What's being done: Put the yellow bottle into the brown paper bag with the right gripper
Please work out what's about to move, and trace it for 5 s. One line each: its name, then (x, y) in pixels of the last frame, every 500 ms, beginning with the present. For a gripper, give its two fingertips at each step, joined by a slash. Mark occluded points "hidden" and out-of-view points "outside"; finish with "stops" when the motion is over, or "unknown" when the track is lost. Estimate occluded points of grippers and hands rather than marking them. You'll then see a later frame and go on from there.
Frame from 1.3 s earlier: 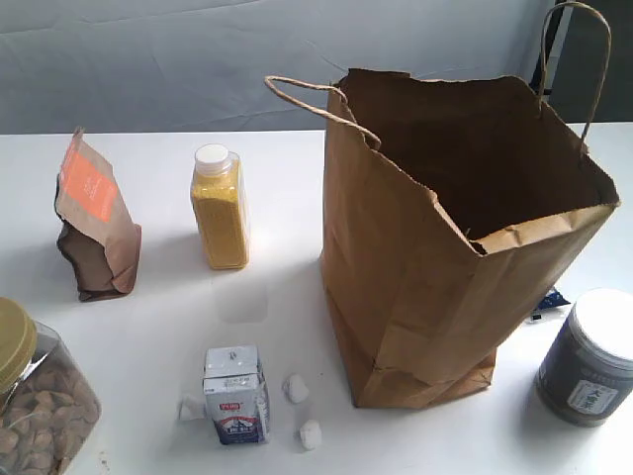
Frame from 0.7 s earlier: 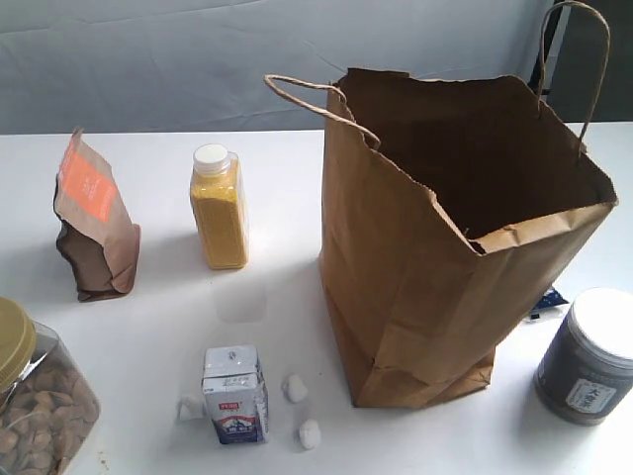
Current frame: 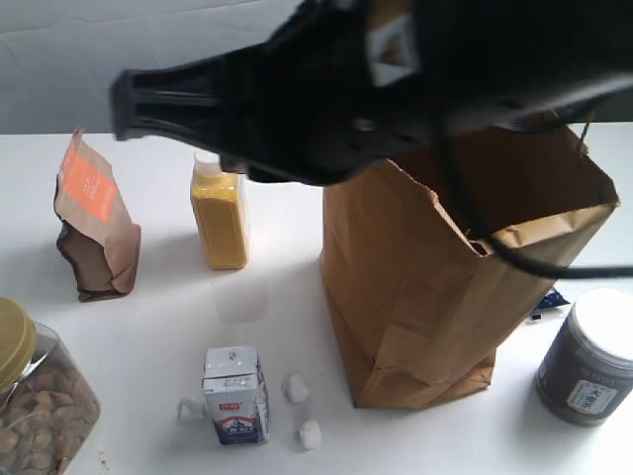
yellow bottle with white cap: (220, 208) (220, 208) (220, 208) (211, 206) (170, 196) (129, 186) (309, 102) (447, 91) (415, 156) (364, 265) (382, 267)
brown paper bag with handles: (450, 233) (424, 225) (403, 220) (403, 220) (403, 220) (403, 220) (403, 220) (403, 220) (409, 218) (408, 215) (423, 216)
robot's right gripper: (224, 152)/(224, 152) (83, 159)/(186, 157) (157, 163)/(253, 161) (170, 189)/(255, 182) (180, 204)/(228, 199) (74, 162)/(149, 143) (185, 37)/(295, 29) (407, 38)/(486, 36) (385, 137)/(444, 133) (358, 138)/(434, 134) (376, 52)/(466, 67)

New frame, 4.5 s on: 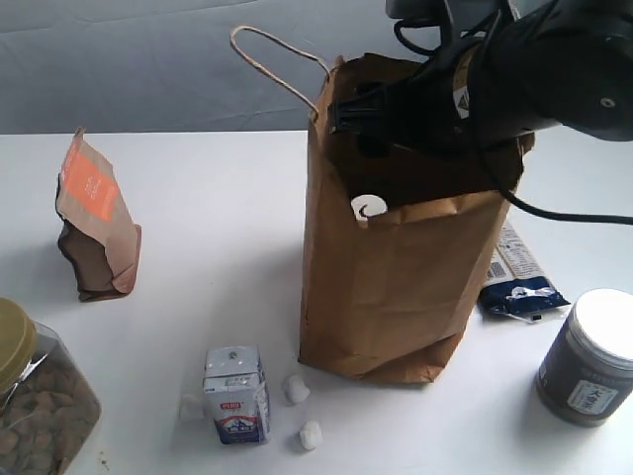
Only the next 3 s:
yellow bottle with white cap: (364, 265) (382, 267) stops
brown paper bag with handles: (408, 215) (423, 216) stops
robot's right gripper: (358, 138)/(434, 134) (376, 52)/(466, 67) (594, 136)/outside outside outside outside outside

